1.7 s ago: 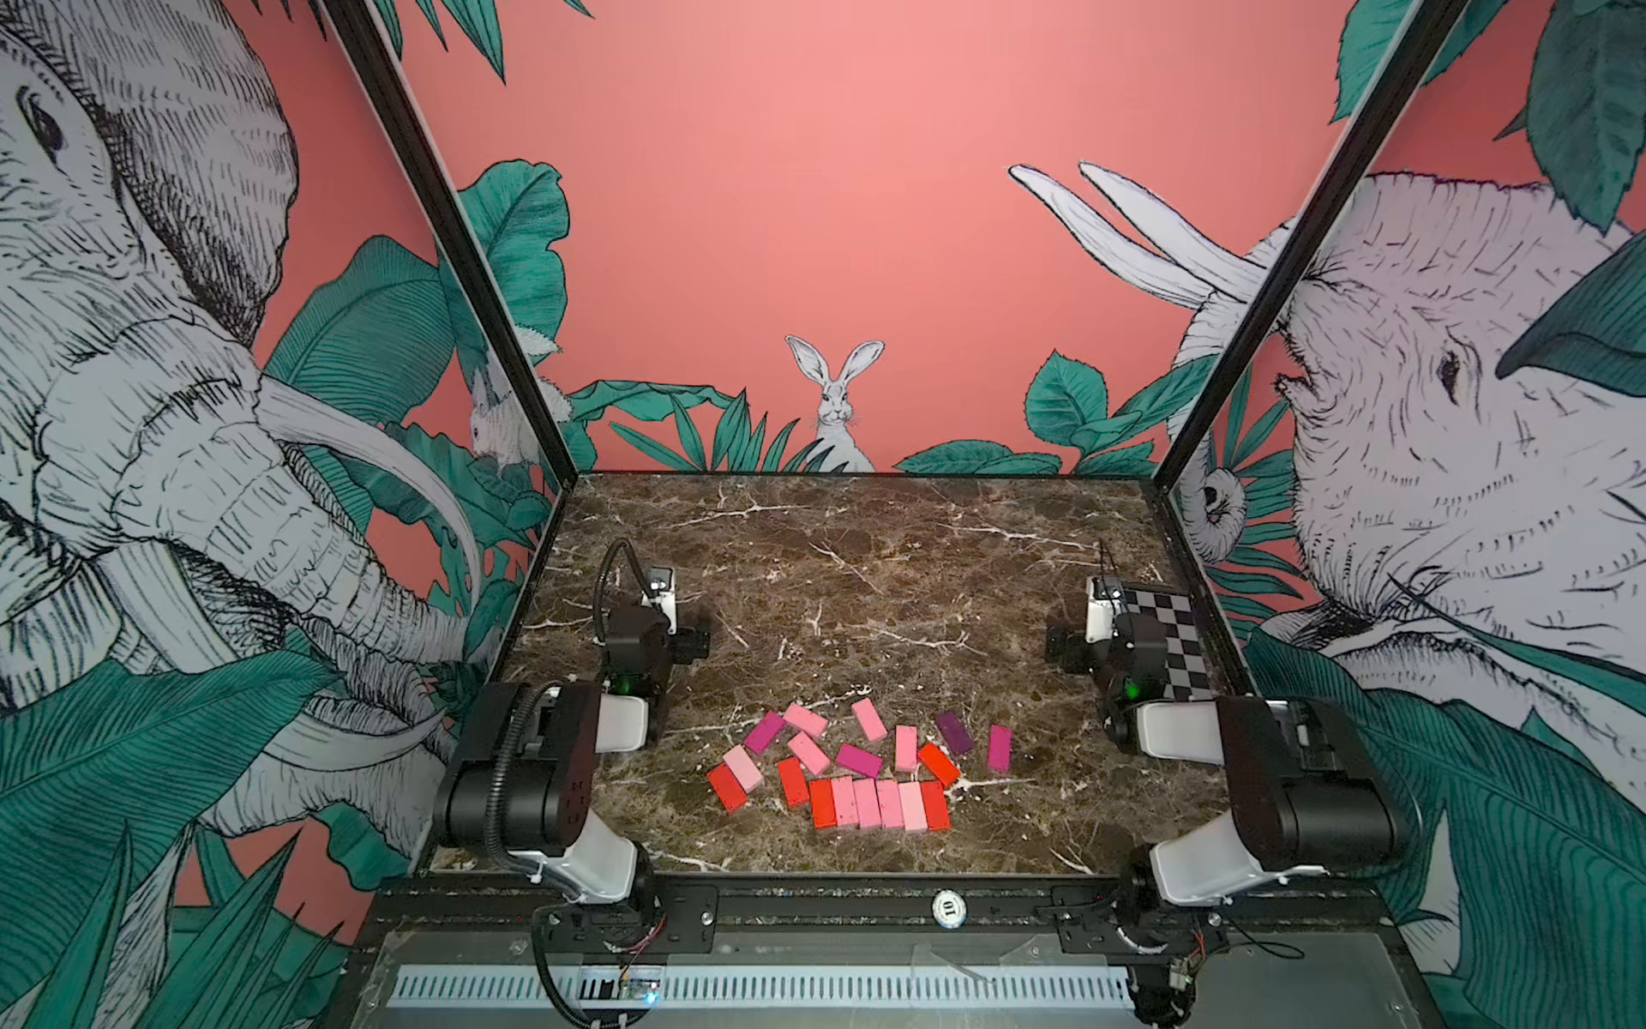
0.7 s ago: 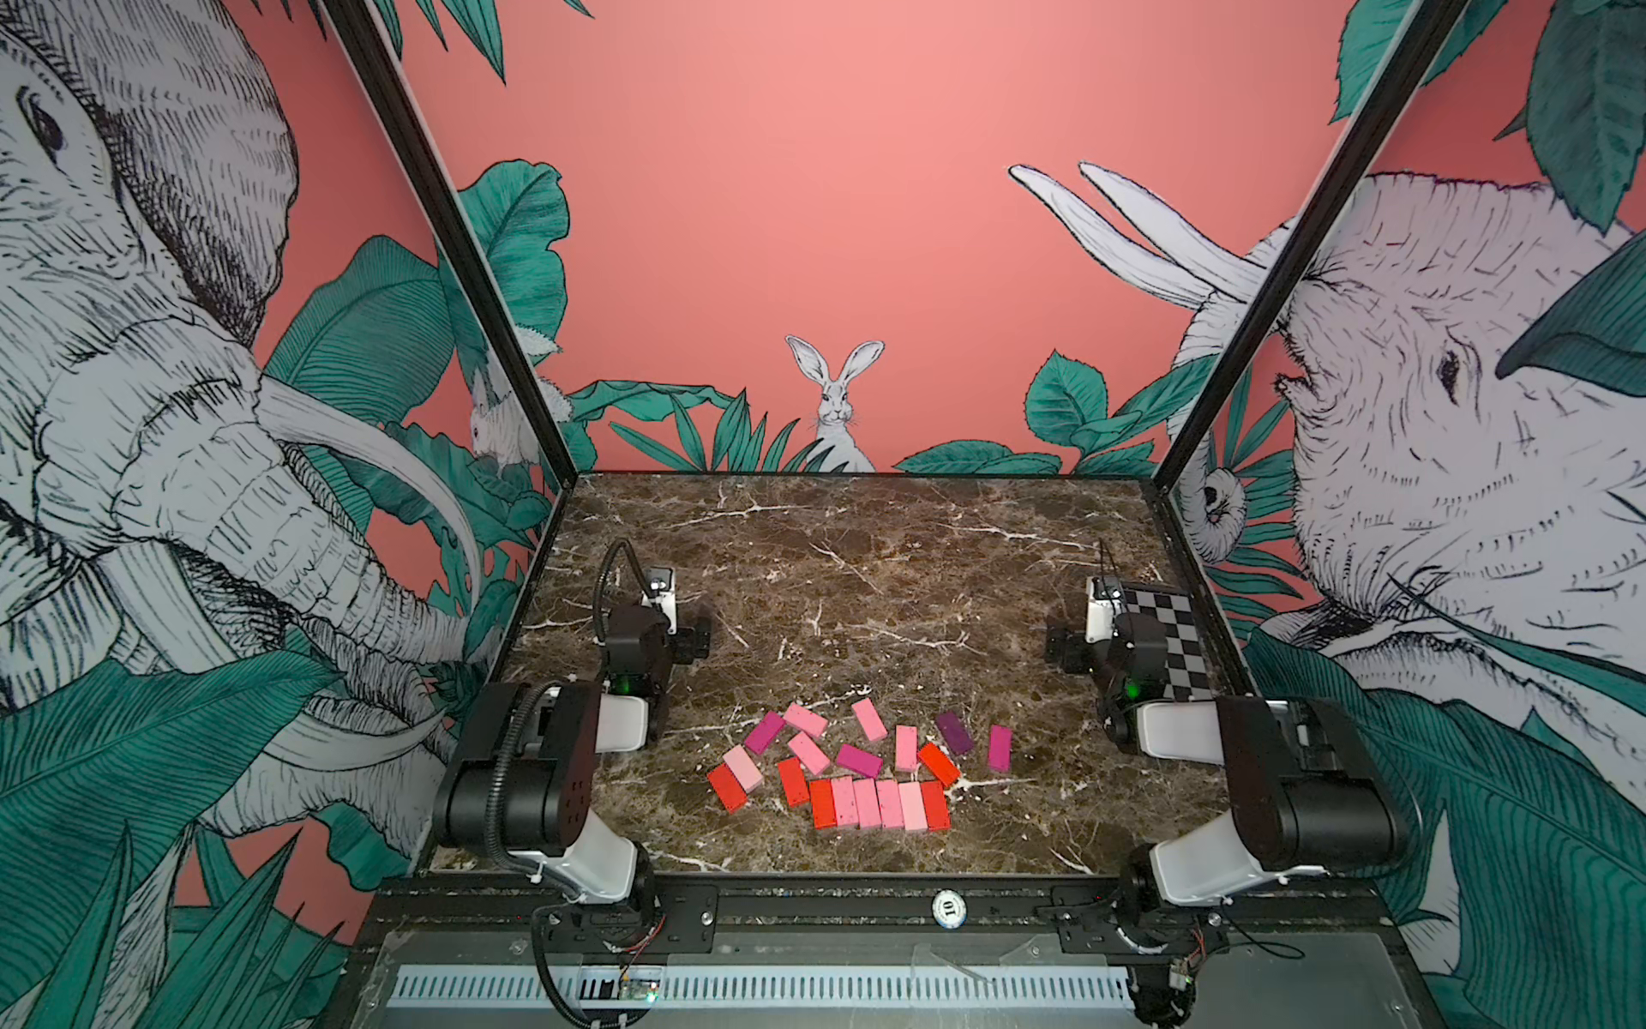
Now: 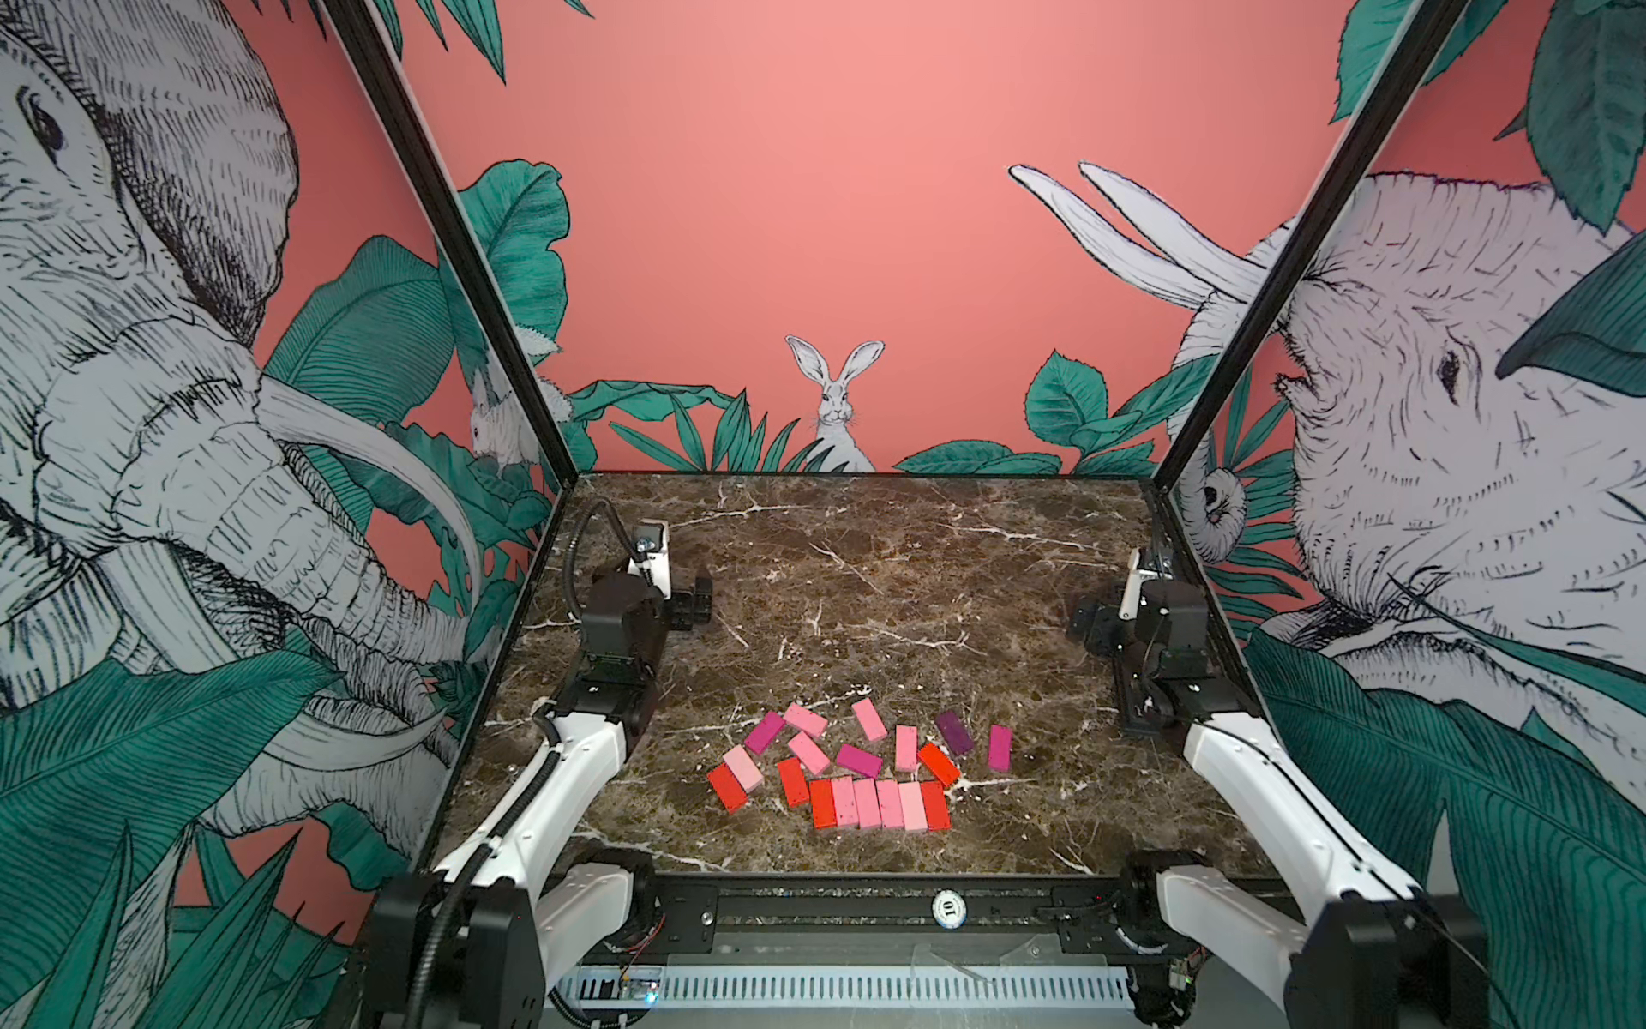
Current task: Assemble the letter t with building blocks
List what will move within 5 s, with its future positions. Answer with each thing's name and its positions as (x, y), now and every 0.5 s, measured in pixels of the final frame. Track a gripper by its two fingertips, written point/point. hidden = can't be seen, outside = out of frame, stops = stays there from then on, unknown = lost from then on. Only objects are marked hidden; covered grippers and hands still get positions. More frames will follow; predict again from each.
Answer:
magenta block: (998, 749) (998, 749) (998, 749) (998, 748) (999, 746) (1000, 744) (992, 681) (979, 616) (971, 605) stops
robot's left gripper: (629, 557)/(700, 563) (641, 601)/(710, 604) (641, 613)/(711, 616) stops
robot's right gripper: (1076, 599)/(1142, 610) (1063, 697)/(1118, 708) (1022, 741)/(1066, 740) (988, 744)/(1023, 742) (988, 751)/(1013, 750) (995, 750)/(1012, 749) (985, 684)/(1001, 681) (968, 605)/(983, 603) stops

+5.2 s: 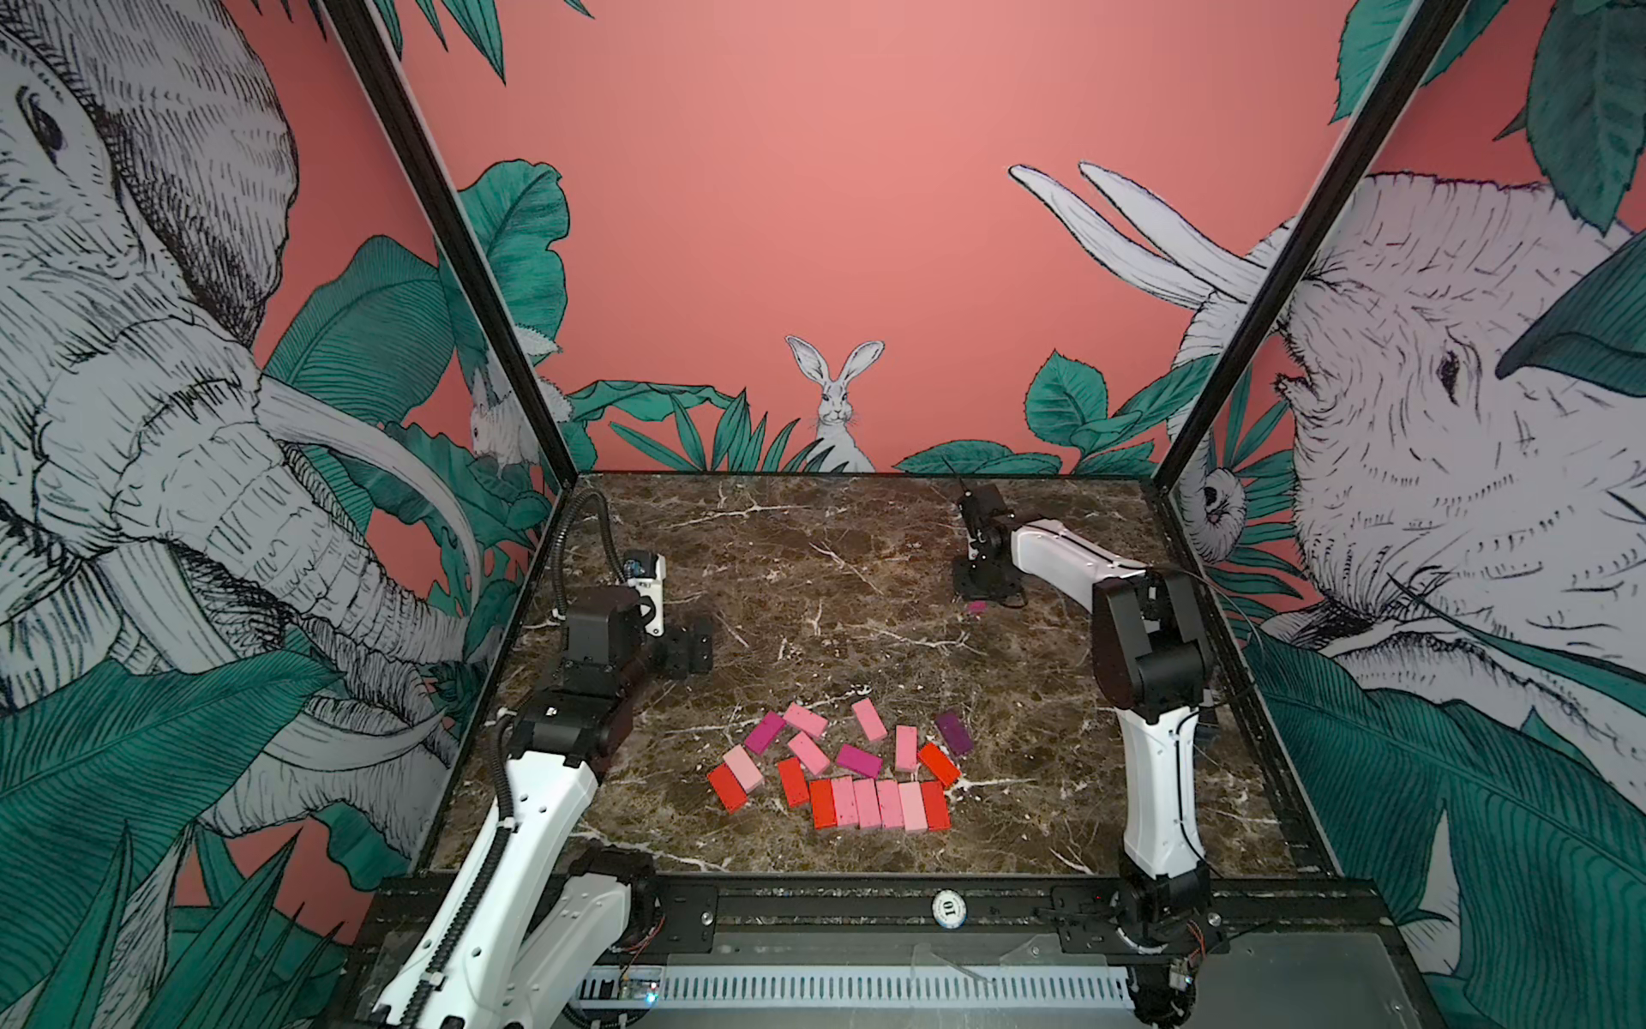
dark purple block: (954, 733) (954, 733) (954, 733) (954, 733) (954, 733) (954, 733) (954, 731) (954, 718) (949, 670) (947, 628) (948, 606)
robot's right gripper: (967, 593)/(982, 593) (968, 596)/(991, 595) (962, 597)/(1003, 594) (982, 627)/(1024, 618) (971, 731)/(1004, 719) (948, 733)/(975, 722) (946, 741)/(967, 731) (953, 738)/(967, 730) (927, 682)/(937, 670) (950, 641)/(952, 625) (951, 613)/(947, 599)

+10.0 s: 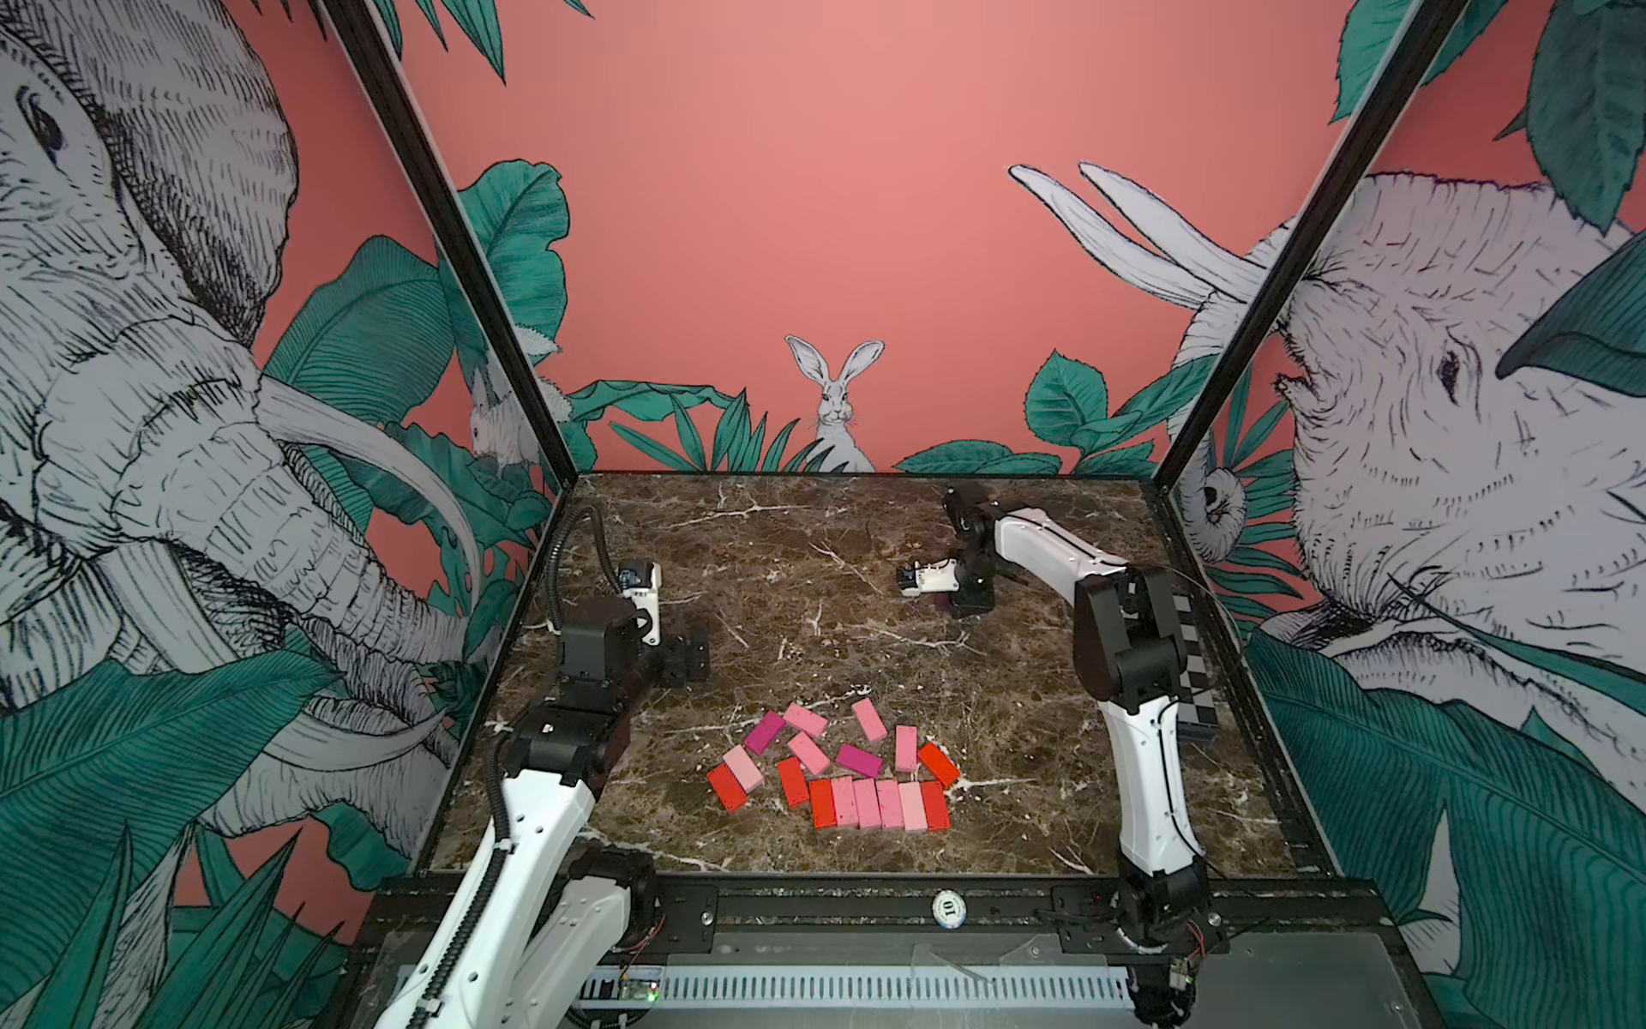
robot's right gripper: (955, 617)/(953, 596) (955, 609)/(953, 592) (955, 608)/(954, 592) (955, 608)/(954, 593) (955, 609)/(954, 592) (955, 609)/(954, 592) (955, 609)/(954, 592) (956, 612)/(955, 585) (954, 621)/(953, 587) (950, 602)/(954, 565) (968, 617)/(999, 590)

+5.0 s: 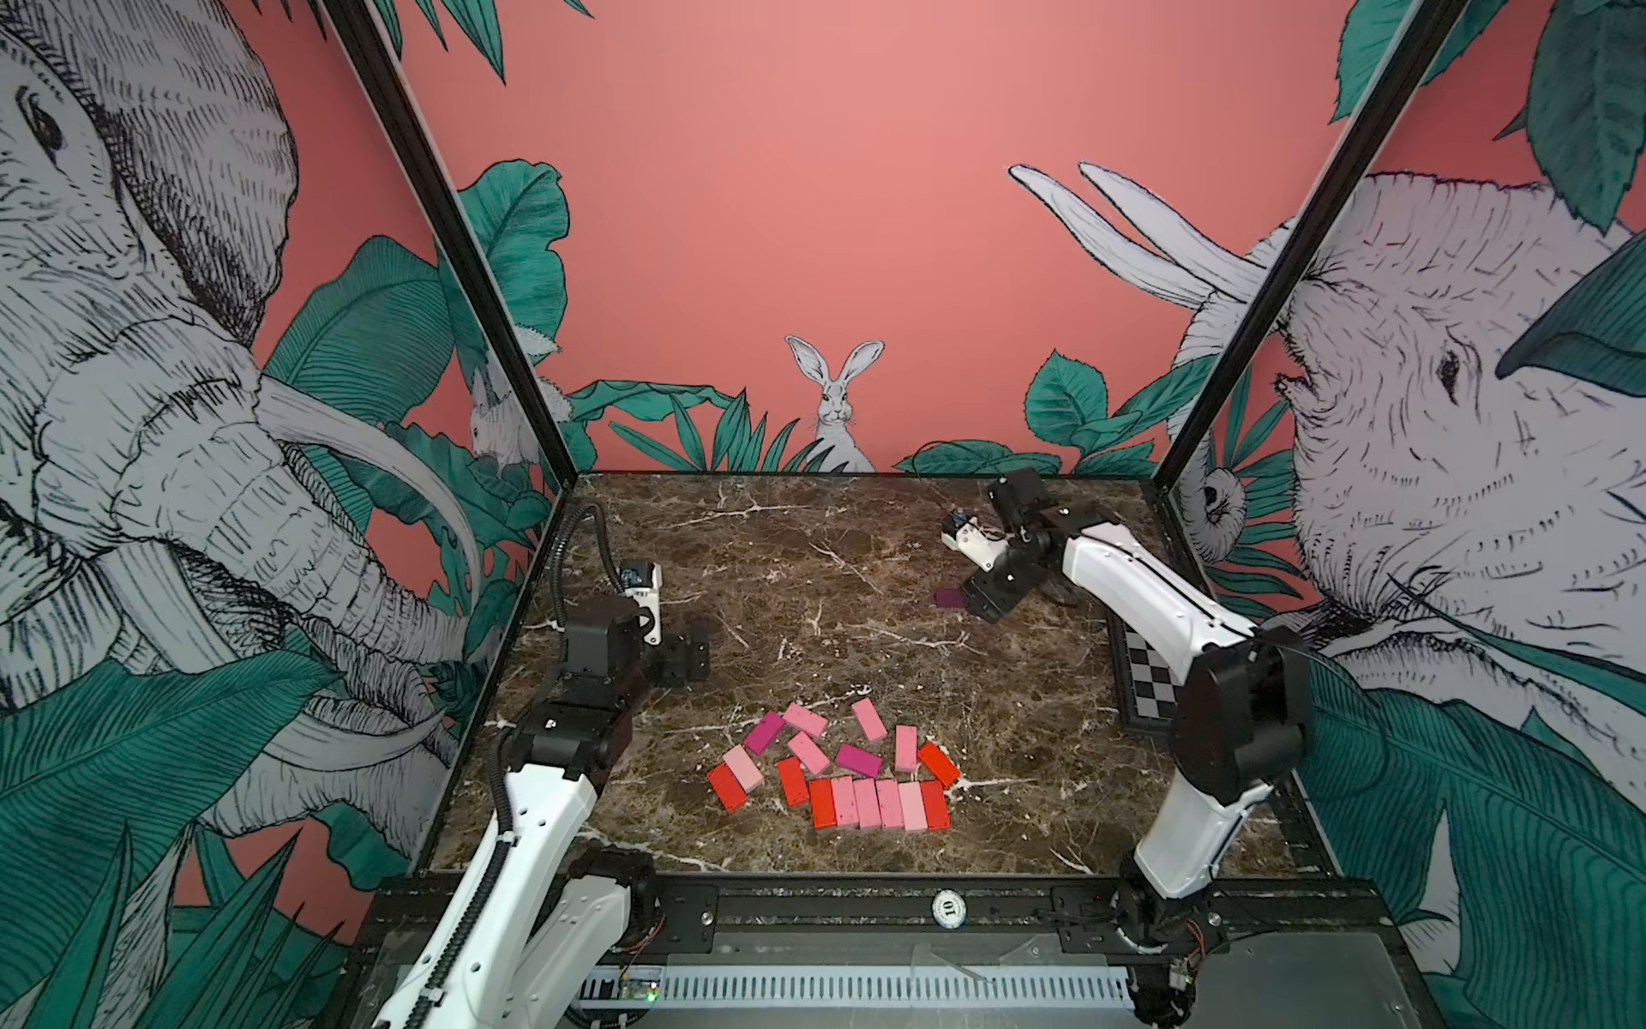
red block: (939, 764) (939, 764) (939, 764) hidden hidden hidden hidden (1024, 592) (1020, 588) (1015, 594) (1011, 599)
robot's right gripper: (966, 611)/(996, 582) (973, 722)/(997, 706) (943, 755)/(966, 739) (927, 767)/(946, 751) (932, 769)/(946, 758) (946, 728)/(957, 715) (989, 648)/(994, 632) (1025, 595)/(1024, 579) (1025, 591)/(1023, 577) (1018, 601)/(1014, 587) (1012, 608)/(1009, 595)

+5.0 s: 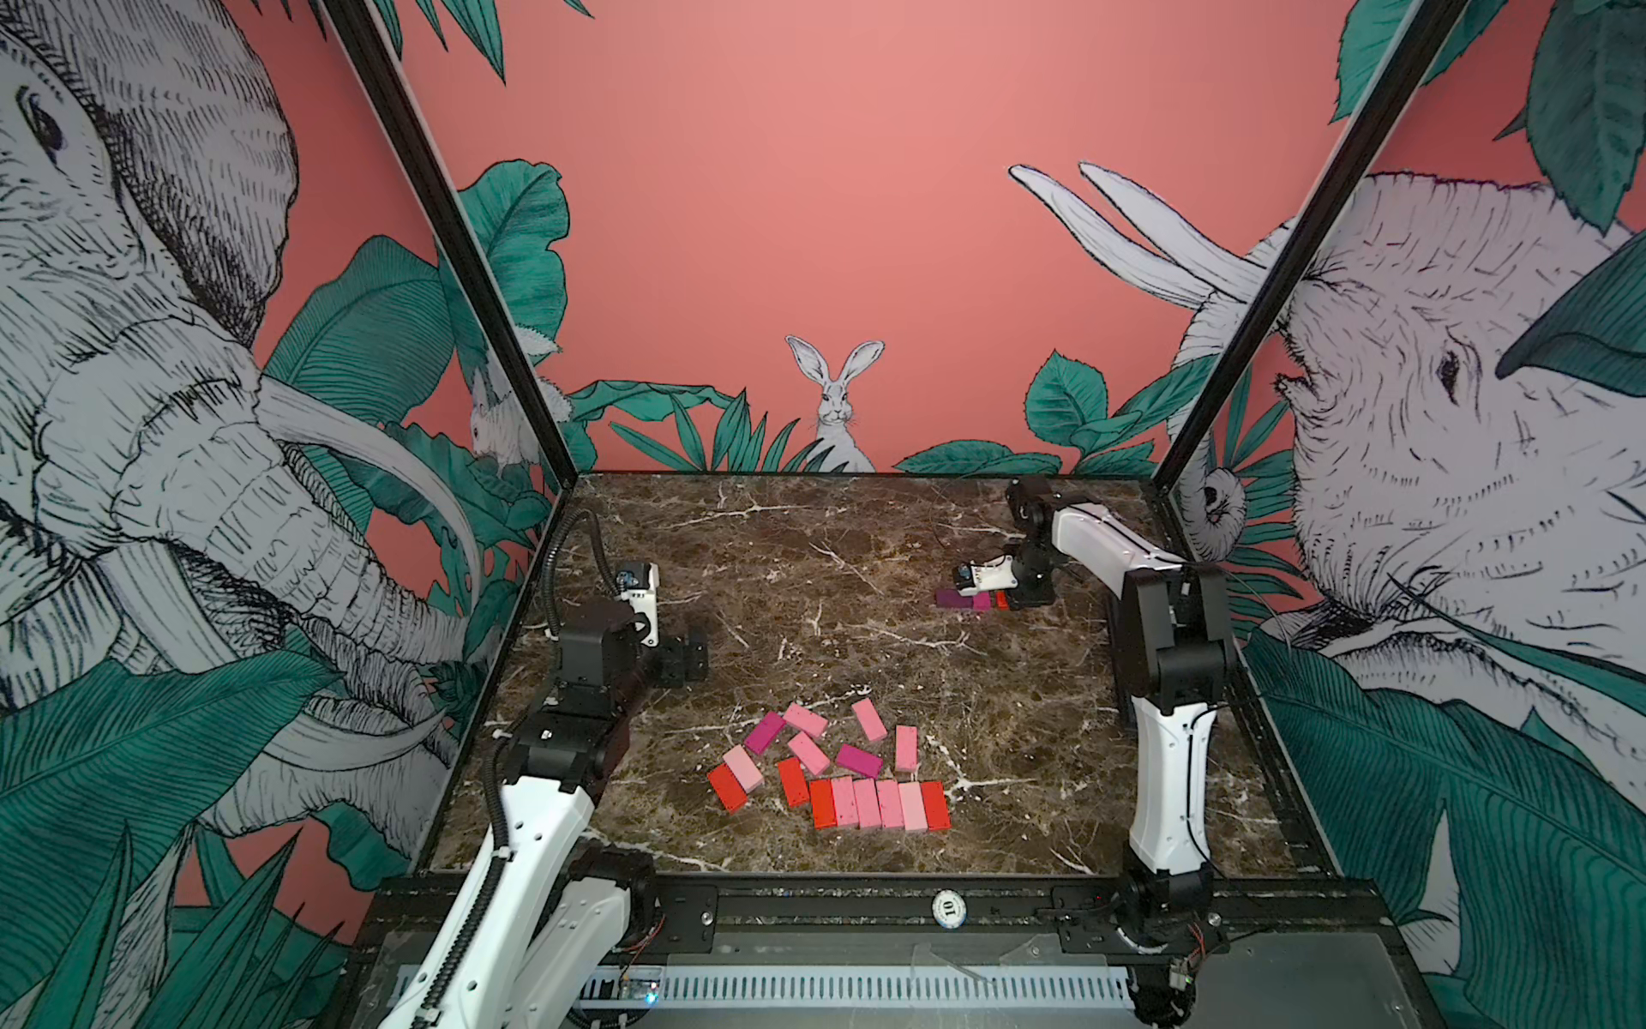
robot's right gripper: (1012, 608)/(1009, 595) (1008, 609)/(1005, 596) (1003, 612)/(1001, 599) (1003, 612)/(1001, 599) (1001, 611)/(999, 598) (1000, 618)/(997, 592) (997, 612)/(995, 582) (991, 568)/(1000, 525) (964, 573)/(998, 531) (959, 610)/(1006, 574) (936, 668)/(991, 642)

